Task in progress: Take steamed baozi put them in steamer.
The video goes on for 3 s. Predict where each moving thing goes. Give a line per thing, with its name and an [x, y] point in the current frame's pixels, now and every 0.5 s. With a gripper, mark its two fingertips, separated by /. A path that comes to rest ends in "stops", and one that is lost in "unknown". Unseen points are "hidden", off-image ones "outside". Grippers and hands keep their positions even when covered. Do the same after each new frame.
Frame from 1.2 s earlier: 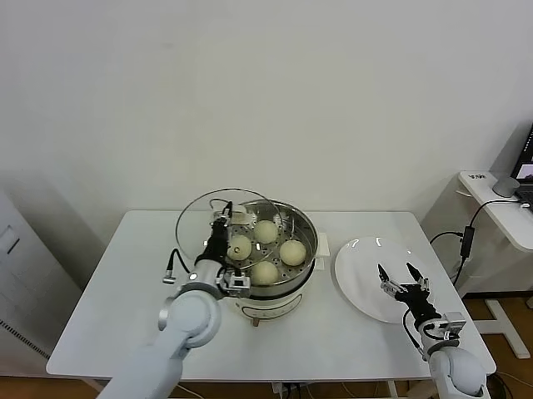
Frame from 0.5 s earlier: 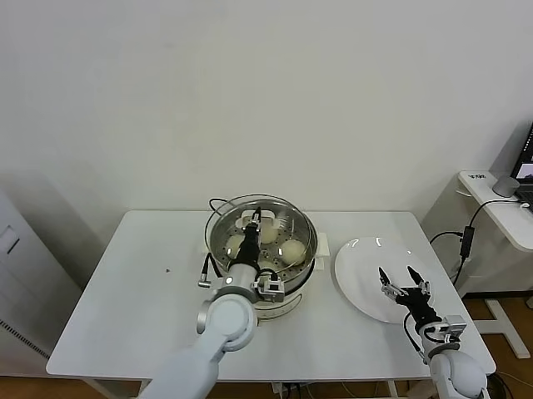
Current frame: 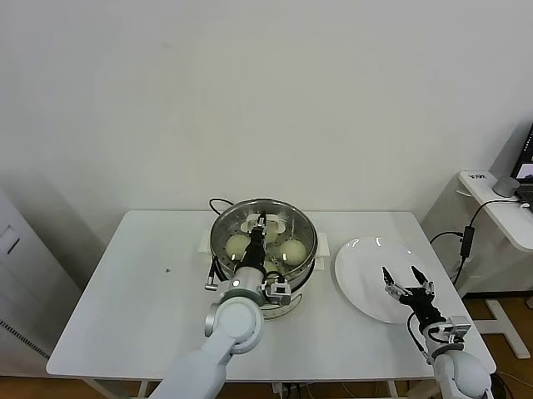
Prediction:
robot's left gripper: [262, 212]/[262, 213] [264, 216]/[264, 218] [261, 214]/[261, 219] [256, 209]/[262, 231] [214, 181]/[245, 203] [143, 221]/[176, 226] [134, 259]/[164, 260]

